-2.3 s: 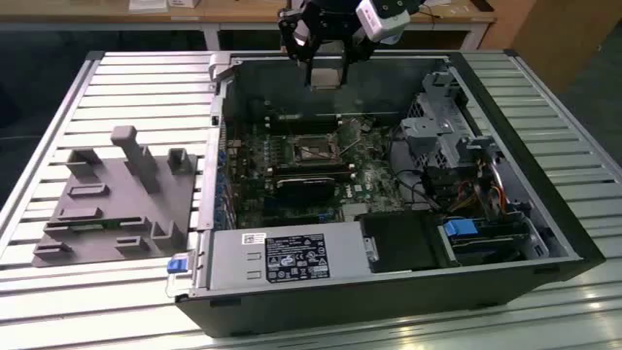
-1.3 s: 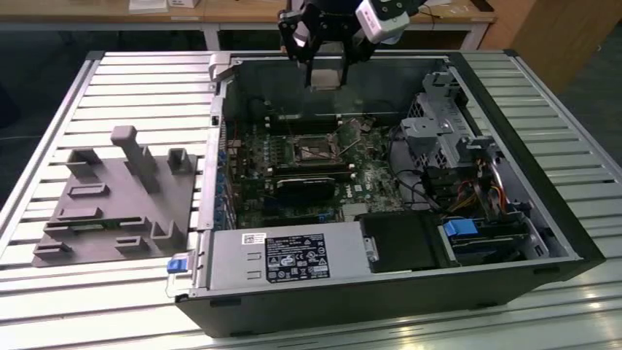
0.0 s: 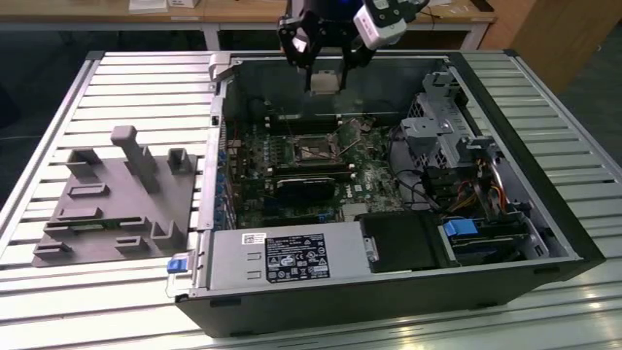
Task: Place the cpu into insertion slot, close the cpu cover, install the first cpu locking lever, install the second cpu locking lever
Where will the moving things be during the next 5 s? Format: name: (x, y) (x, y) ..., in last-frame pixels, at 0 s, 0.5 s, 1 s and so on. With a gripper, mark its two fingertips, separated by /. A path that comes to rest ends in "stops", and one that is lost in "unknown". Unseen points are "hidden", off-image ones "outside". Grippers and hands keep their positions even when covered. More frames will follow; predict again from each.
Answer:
square silver CPU: (325, 84) (324, 85) (324, 87) (323, 89) (322, 92) (322, 95) (322, 100) (321, 104) (321, 108) stops
gripper: (337, 94)/(310, 94) (337, 96)/(310, 96) (337, 97)/(310, 98) (336, 98)/(309, 99) (335, 101)/(308, 102) (334, 105)/(308, 106) (334, 109)/(307, 110) (333, 113)/(307, 114) (333, 116)/(307, 116) (334, 119)/(308, 117) (334, 122)/(309, 118)

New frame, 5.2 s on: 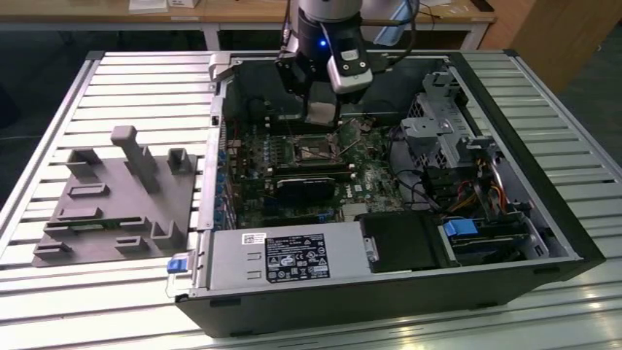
gripper: (335, 123)/(309, 119) (335, 125)/(310, 119) (335, 127)/(311, 120) (335, 129)/(312, 120) (335, 130)/(313, 120) (335, 132)/(314, 120) (335, 133)/(315, 121) (335, 135)/(317, 121) (334, 137)/(318, 122) stops

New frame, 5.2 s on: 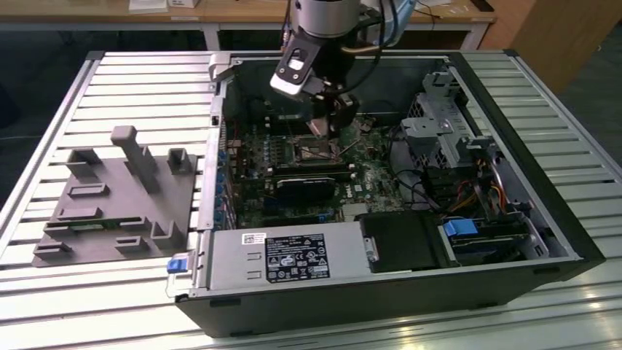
square silver CPU: (322, 125) (322, 127) (322, 128) (322, 130) (321, 131) (320, 133) (319, 134) stops
gripper: (332, 142)/(320, 125) (331, 144)/(321, 127) (330, 146)/(323, 128) (329, 148)/(323, 130) (327, 149)/(322, 131) (326, 150)/(321, 132) (324, 150)/(320, 133) stops

